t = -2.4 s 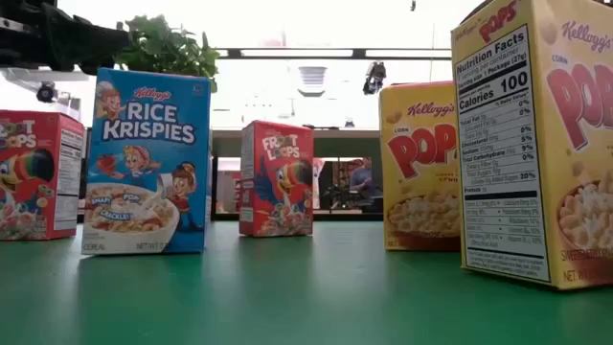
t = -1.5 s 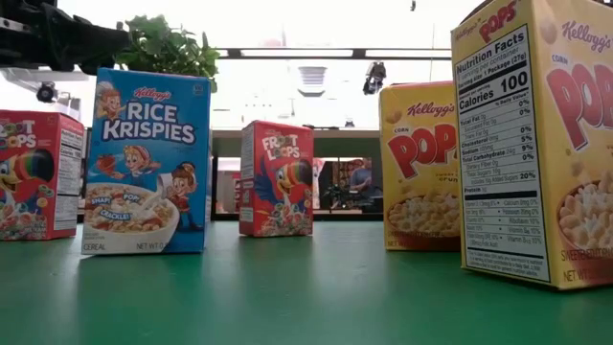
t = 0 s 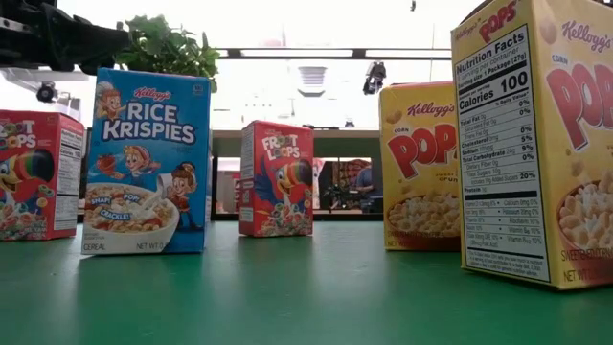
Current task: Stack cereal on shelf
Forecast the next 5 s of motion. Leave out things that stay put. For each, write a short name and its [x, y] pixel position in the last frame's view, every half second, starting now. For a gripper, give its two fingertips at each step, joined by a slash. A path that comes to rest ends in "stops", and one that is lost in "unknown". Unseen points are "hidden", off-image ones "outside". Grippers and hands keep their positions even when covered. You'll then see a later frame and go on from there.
robot's left gripper: [130, 39]/[130, 39] [130, 30]/[130, 30] outside outside outside [177, 56]/[176, 55] [185, 111]/[174, 110] [191, 123]/[180, 121] [185, 140]/[174, 140] [182, 144]/[173, 144] [189, 117]/[183, 114]
robot's right gripper: [476, 81]/[471, 82] [477, 65]/[471, 76] [468, 28]/[462, 43] [452, 20]/[449, 36] [453, 42]/[449, 56] [453, 46]/[449, 59] [453, 48]/[449, 61] stops

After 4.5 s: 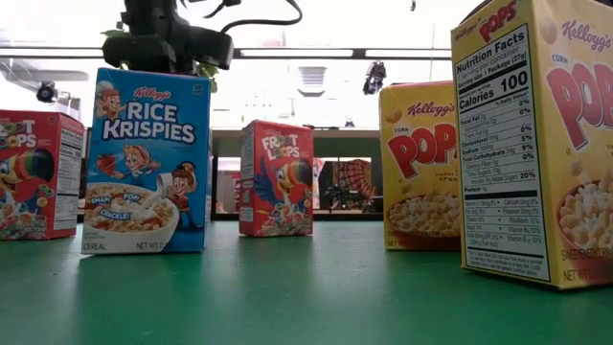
blue Rice Krispies box: hidden [182, 153] [221, 65] [268, 39] [259, 77] [250, 95] [245, 110] [248, 112] stops
robot's left gripper: [182, 144]/[173, 144] [189, 117]/[183, 114] [223, 24]/[217, 15] [265, 14]/[265, 9] [255, 60]/[255, 59] [249, 81]/[247, 80] [248, 92]/[245, 92] [253, 92]/[249, 92] [257, 76]/[255, 76] [300, 23]/[297, 19] [314, 25]/[307, 18]
robot's right gripper: [453, 51]/[450, 64] [453, 51]/[450, 64] [453, 51]/[450, 64] [453, 51]/[450, 64] [453, 52]/[450, 65] [454, 60]/[451, 73] [454, 60]/[451, 73] [454, 60]/[451, 73] [454, 60]/[451, 73] [454, 61]/[451, 74] [456, 83]/[453, 94]

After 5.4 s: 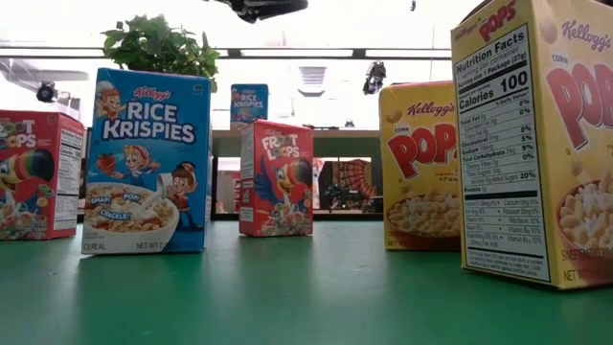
robot's left gripper: [308, 0]/outside outside outside outside outside outside outside outside stops
robot's right gripper: [457, 90]/[454, 101] [459, 64]/[455, 78] [466, 28]/[458, 46] [429, 20]/[423, 37] [388, 38]/[386, 54] [371, 44]/[371, 59] [360, 49]/[361, 63] [367, 57]/[367, 69] [369, 58]/[366, 68] [383, 23]/[375, 48] [391, 40]/[385, 66]

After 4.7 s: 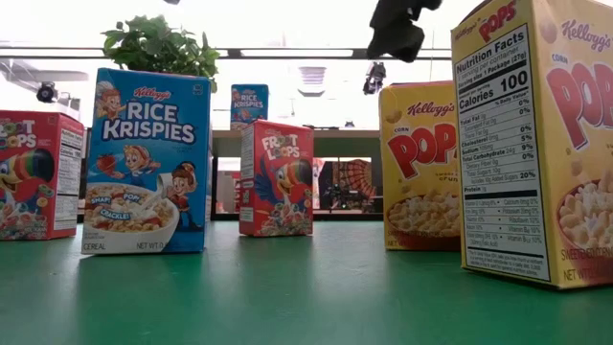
yellow Corn Pops box: [433, 167] [433, 167] [433, 167] [433, 167] [433, 167] [431, 165] [413, 111] [338, 24] [313, 64] [317, 94] [316, 102]
robot's right gripper: [373, 28]/[369, 54] [406, 31]/[399, 59] [428, 50]/[421, 74] [421, 61]/[414, 89] [425, 100]/[418, 116] [427, 115]/[420, 124] [423, 64]/[419, 78] outside [320, 38]/[324, 45] [321, 71]/[326, 77] [317, 56]/[325, 65]

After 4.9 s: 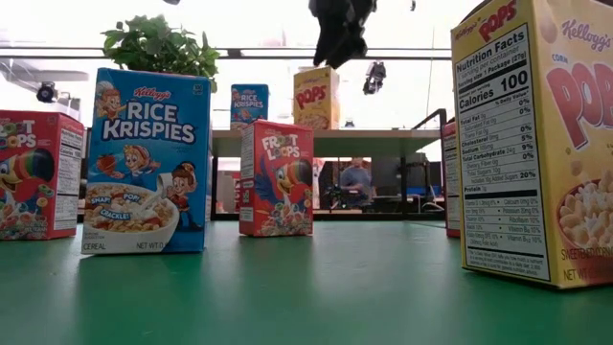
yellow Corn Pops box: [316, 102] [316, 102] [316, 102] [316, 104] [316, 107] [315, 108] [318, 111] [320, 113] [320, 113] [323, 113] [330, 111]
robot's right gripper: [318, 65]/[325, 73] [320, 12]/[325, 22] [323, 87]/[323, 87] [312, 117]/[312, 117] [319, 126]/[319, 125] [312, 124]/[312, 124] [313, 124]/[313, 124] [316, 127]/[316, 127] [327, 125]/[328, 125] [333, 127]/[333, 127] [349, 117]/[349, 116]

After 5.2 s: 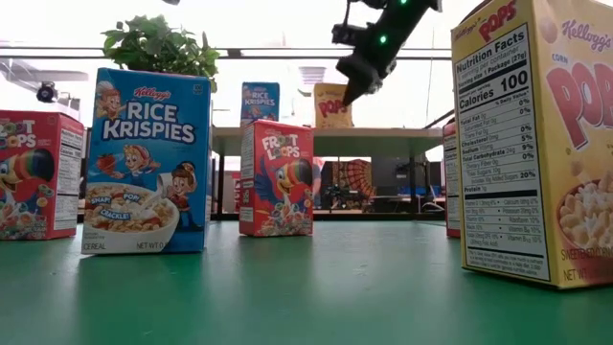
robot's right gripper: [346, 103]/[346, 103] [364, 102]/[364, 102] [353, 109]/[353, 109] [346, 105]/[346, 105] [353, 95]/[353, 95] [356, 72]/[356, 72] [370, 70]/[370, 70] [437, 60]/[436, 61] [493, 91]/[474, 107] [499, 117]/[472, 131] [492, 123]/[471, 134]

